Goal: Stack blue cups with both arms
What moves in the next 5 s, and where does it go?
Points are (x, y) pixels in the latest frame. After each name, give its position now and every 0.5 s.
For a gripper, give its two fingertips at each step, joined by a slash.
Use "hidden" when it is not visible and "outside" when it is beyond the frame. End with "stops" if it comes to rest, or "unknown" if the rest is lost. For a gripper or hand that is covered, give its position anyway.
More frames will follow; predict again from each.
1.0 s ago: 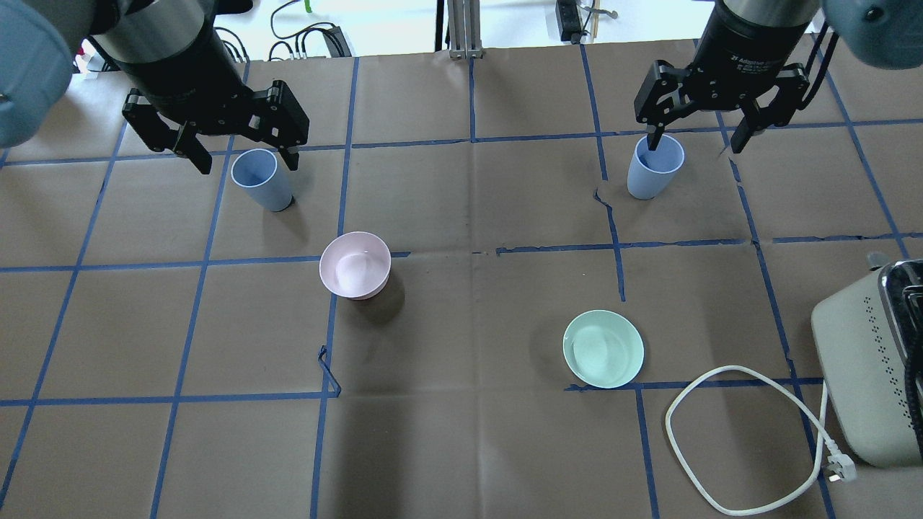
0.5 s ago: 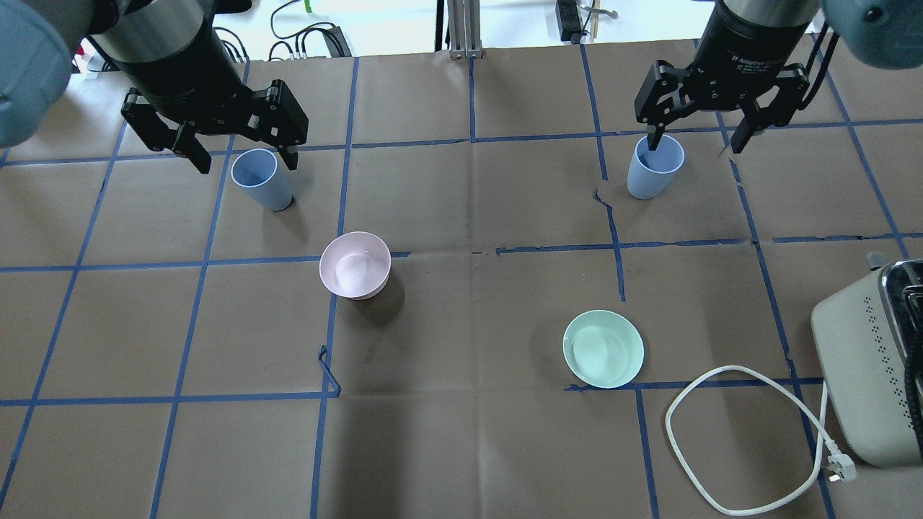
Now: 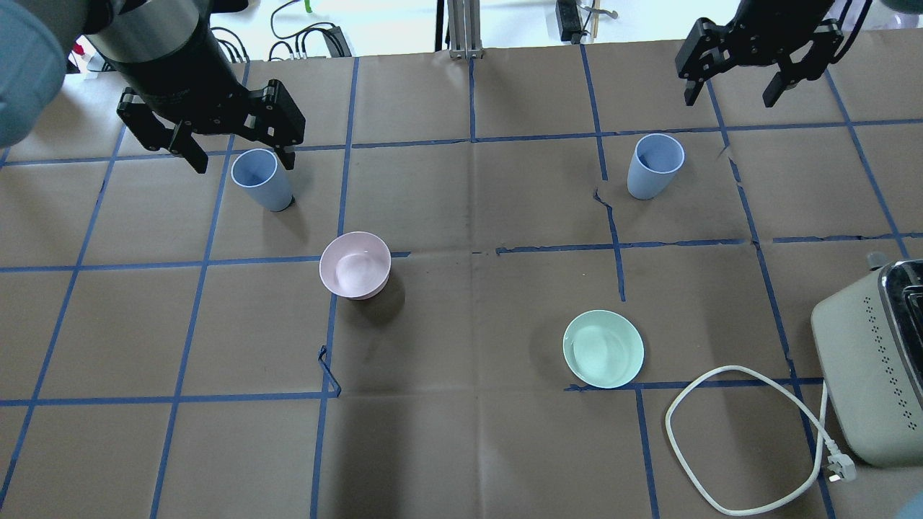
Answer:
blue cup: (263, 180) (263, 180) (263, 180) (263, 180) (263, 179) (263, 178) (266, 176) (319, 163) (427, 167) (469, 174) (476, 179)
blue cup: (655, 166) (655, 166) (655, 166) (655, 166) (655, 166) (655, 166) (656, 164) (668, 132) (704, 92) (707, 99) (697, 101)
robot's left gripper: (210, 166)/(289, 162) (180, 152)/(258, 147) (195, 132)/(262, 129) (223, 145)/(280, 145) (244, 164)/(295, 164) (260, 173)/(299, 173) (282, 168)/(285, 168) (341, 155)/(343, 155) (443, 159)/(446, 159) (484, 170)/(488, 169) (464, 168)/(507, 160)
robot's right gripper: (687, 102)/(760, 104) (698, 75)/(763, 72) (675, 123)/(731, 120) (666, 156)/(718, 153) (658, 157)/(709, 156) (657, 157)/(706, 156) (675, 159)/(683, 158) (693, 124)/(696, 124) (735, 80)/(738, 80) (743, 87)/(746, 87) (741, 94)/(744, 94)

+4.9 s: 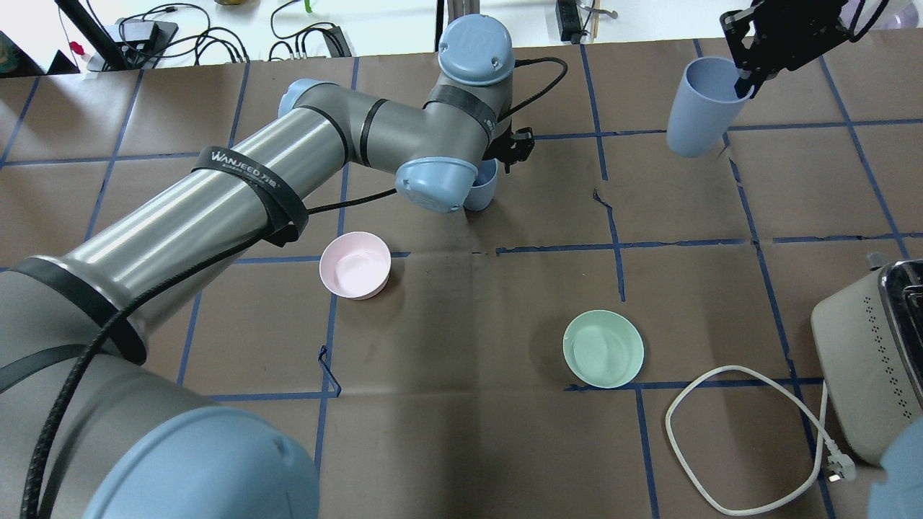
blue cup: (705, 105) (670, 87) (635, 68) (509, 66) (467, 101) (465, 124) (470, 144) (474, 156) stops
robot's left gripper: (470, 171)/(504, 165) (418, 147)/(478, 137) (263, 146)/(338, 140) (212, 158)/(289, 149) (209, 167)/(287, 158) stops
robot's right gripper: (741, 94)/(744, 94) (738, 86)/(741, 86) (682, 58)/(685, 59) (535, 57)/(538, 57) (489, 91)/(492, 91) (495, 121)/(498, 121) (496, 139)/(498, 139) (489, 141)/(508, 143) (511, 95)/(568, 104) (614, 118)/(686, 120) (654, 151)/(731, 153)

